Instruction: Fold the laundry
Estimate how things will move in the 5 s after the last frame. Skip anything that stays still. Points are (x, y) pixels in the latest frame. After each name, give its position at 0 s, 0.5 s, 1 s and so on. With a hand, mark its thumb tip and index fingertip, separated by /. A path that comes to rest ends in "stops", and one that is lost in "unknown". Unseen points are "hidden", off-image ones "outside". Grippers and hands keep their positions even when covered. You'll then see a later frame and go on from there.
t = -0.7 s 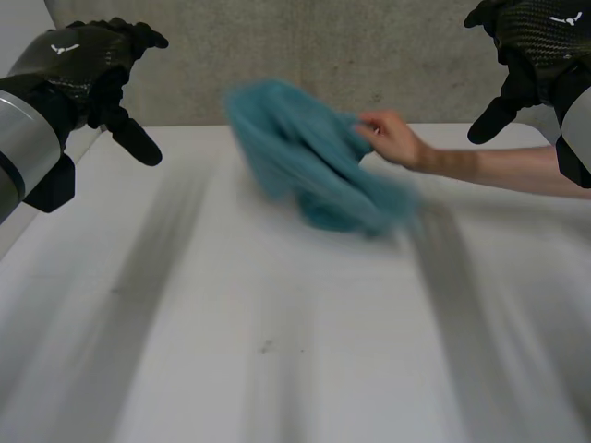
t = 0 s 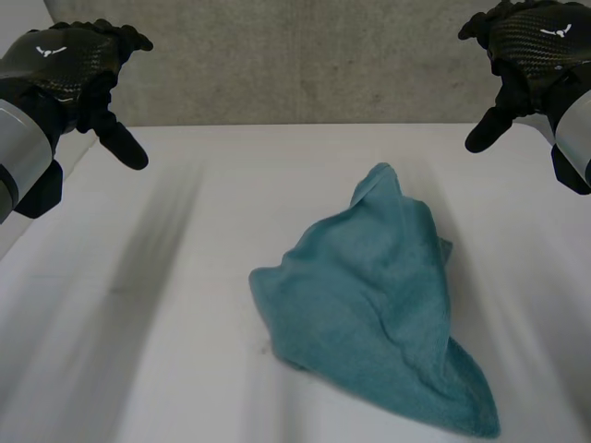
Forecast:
teal towel: (369, 309) (369, 311) (369, 312) (368, 281) (370, 214) (340, 104) (329, 219) (317, 250) (309, 253) (302, 256) (302, 256)
left robot hand: (142, 164)/(151, 47) (175, 227)/(182, 128) (209, 290)/(212, 209) (250, 265)/(256, 203) (262, 184)/(266, 148) (212, 92)/(214, 57) (197, 222)/(205, 192) (169, 243)/(178, 215) (155, 241)/(163, 215) (146, 243)/(153, 217) (146, 248)/(154, 222)
right robot hand: (470, 149)/(460, 36) (417, 184)/(401, 108) (365, 220)/(342, 180) (369, 147)/(347, 111) (385, 133)/(364, 92) (427, 97)/(406, 46) (443, 244)/(420, 183) (458, 301)/(433, 243) (459, 301)/(433, 249) (457, 295)/(430, 249) (456, 281)/(432, 243)

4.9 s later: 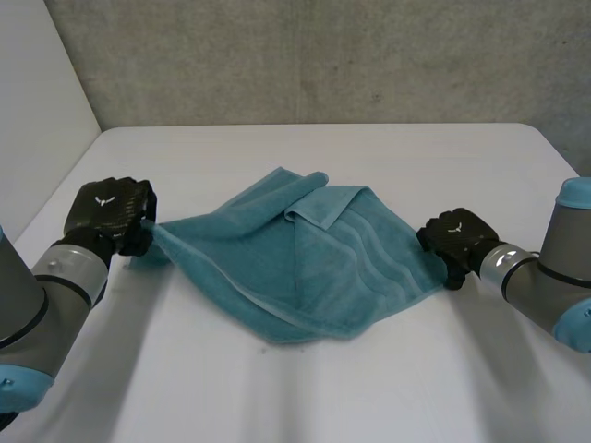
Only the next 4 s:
teal towel: (301, 257) (308, 252) (314, 248) (331, 161) (318, 118) (312, 214) (320, 247) (312, 255) (313, 256)
left robot hand: (146, 246)/(153, 220) (147, 256)/(155, 230) (148, 266)/(157, 240) outside outside (158, 276)/(179, 216) (139, 299)/(168, 225) (139, 285)/(169, 230) (165, 274)/(196, 230)
right robot hand: (451, 286)/(426, 247) (478, 262)/(455, 227) (505, 237)/(484, 207) outside outside (505, 234)/(496, 205) (540, 244)/(533, 218) (533, 256)/(525, 230) (529, 263)/(522, 238)

